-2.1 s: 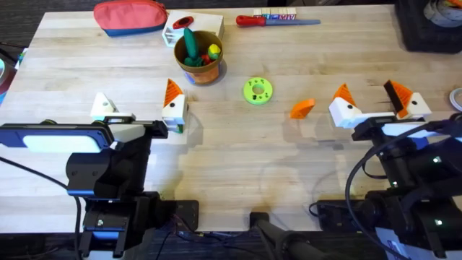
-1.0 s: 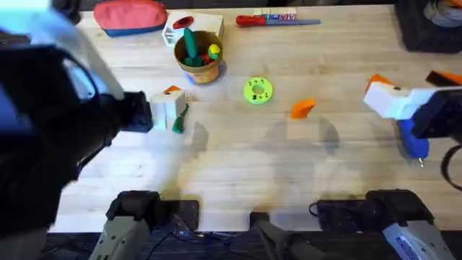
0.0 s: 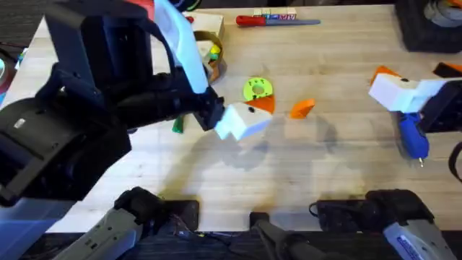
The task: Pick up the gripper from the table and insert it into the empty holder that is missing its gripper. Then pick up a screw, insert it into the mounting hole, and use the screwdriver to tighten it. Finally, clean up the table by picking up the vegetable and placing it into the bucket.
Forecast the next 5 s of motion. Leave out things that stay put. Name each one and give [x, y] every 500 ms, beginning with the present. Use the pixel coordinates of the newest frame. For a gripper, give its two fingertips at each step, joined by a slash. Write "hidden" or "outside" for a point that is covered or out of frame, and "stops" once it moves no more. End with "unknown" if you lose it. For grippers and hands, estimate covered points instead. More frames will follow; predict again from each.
left gripper: [210, 48]/[274, 95] [222, 40]/[284, 91] [184, 29]/[258, 72] [152, 70]/[229, 94] [161, 84]/[228, 105] [167, 90]/[230, 110] [183, 97]/[238, 130] [209, 109]/[253, 162] [211, 110]/[254, 166] stops
right gripper: [381, 66]/[439, 64] [381, 66]/[439, 64] [381, 66]/[439, 64] [381, 66]/[439, 64] [381, 66]/[439, 64] [381, 66]/[439, 64] [381, 66]/[439, 64] [381, 66]/[439, 64] [324, 91]/[368, 72] [304, 121]/[332, 88] [299, 125]/[320, 91]

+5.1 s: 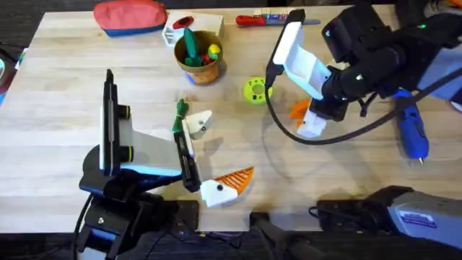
orange gripper fingertip: [302, 109] [302, 109] [304, 95] [289, 87] [243, 119] [229, 118] [222, 117] [208, 117] [204, 119] [207, 120] [209, 121]
left gripper: [211, 110]/[254, 166] [211, 110]/[254, 166] [211, 110]/[254, 166] [211, 110]/[254, 166] [211, 110]/[254, 166] [209, 109]/[253, 164] [205, 107]/[251, 155] [201, 106]/[249, 148] [208, 108]/[249, 147] [222, 114]/[250, 150] [231, 117]/[251, 153]
right gripper: [297, 126]/[318, 92] [299, 117]/[310, 102] [304, 99]/[309, 92] [290, 89]/[293, 86] [244, 114]/[249, 123] [233, 110]/[239, 121] [226, 109]/[231, 120] [211, 109]/[217, 120] [201, 110]/[211, 122] [196, 110]/[214, 125] [205, 103]/[224, 116]

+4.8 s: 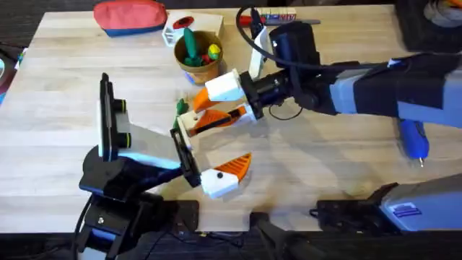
right gripper: [193, 110]/[215, 126] [223, 93]/[238, 99] [253, 76]/[261, 72] [252, 84]/[259, 80] [252, 92]/[258, 88] [252, 99]/[256, 94] [252, 99]/[256, 95] [253, 98]/[256, 95] [253, 98]/[256, 95] [261, 77]/[264, 74] [245, 85]/[248, 82]

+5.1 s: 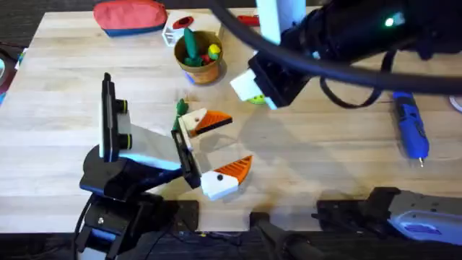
orange gripper fingertip: [210, 123] [214, 128] [214, 126] [214, 126] [214, 126] hidden hidden [216, 129] [222, 142] stops
small black screw: hidden hidden hidden hidden hidden hidden hidden [202, 126] [206, 140] stops
left gripper: [232, 118]/[253, 155] [238, 126]/[254, 168] [237, 126]/[253, 167] [237, 126]/[253, 167] [237, 126]/[253, 167] [237, 126]/[254, 166] [238, 127]/[254, 167] [238, 129]/[252, 164] [243, 141]/[246, 150] stops
right gripper: [240, 89]/[243, 86] [202, 127]/[205, 124] [199, 123]/[202, 120] [200, 124]/[203, 121] [200, 125]/[203, 122] [197, 128]/[203, 120] [203, 135]/[222, 111] [288, 138]/[323, 94] [319, 153]/[354, 104] [318, 128]/[363, 100] [331, 103]/[383, 97]

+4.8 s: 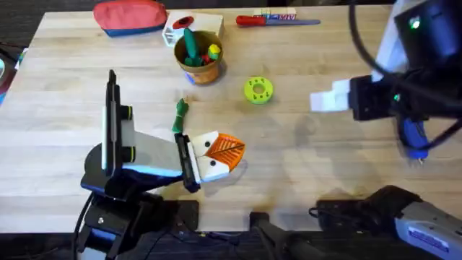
blue electric screwdriver: [411, 126] [411, 126] [411, 126] [411, 126] [410, 126] [408, 124] [406, 111] [430, 74] [399, 43] [305, 55] [254, 61]
right gripper: [315, 103]/[368, 94] [362, 103]/[413, 104] [378, 107]/[424, 106] [378, 112]/[419, 106] [379, 115]/[413, 105] [384, 109]/[409, 102] [392, 94]/[415, 91] [434, 50]/[447, 56] [417, 10]/[433, 21] [323, 16]/[337, 3] [250, 36]/[271, 18]

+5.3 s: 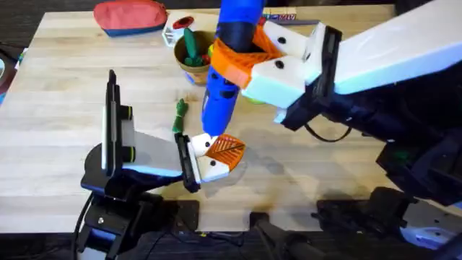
orange gripper fingertip: [223, 145] [223, 145] [223, 145] [223, 145] [223, 145] [223, 145] [219, 137] [216, 128] [196, 122] [173, 116] hidden
small black screw: [207, 144] [207, 144] [207, 144] [207, 144] [207, 144] [207, 144] [205, 135] [202, 125] [182, 119] [157, 114] hidden
blue electric screwdriver: [229, 63] [223, 69] [217, 74] [217, 62] [264, 26] [305, 40] hidden hidden hidden [307, 58] [307, 58]
left gripper: [245, 144]/[245, 147] [245, 144]/[245, 147] [245, 144]/[245, 147] [245, 144]/[245, 147] [245, 144]/[245, 147] [245, 144]/[245, 147] [241, 136]/[249, 156] [238, 127]/[253, 166] [217, 116]/[241, 144] [191, 105]/[225, 116] [155, 102]/[209, 108]
right gripper: [214, 46]/[238, 27] [208, 51]/[231, 33] [201, 56]/[223, 38] [201, 45]/[225, 27] [253, 4]/[273, 0] [301, 47]/[310, 33] [296, 61]/[313, 36] [291, 75]/[317, 38] [290, 61]/[326, 37] [292, 41]/[336, 36] [289, 43]/[331, 38]

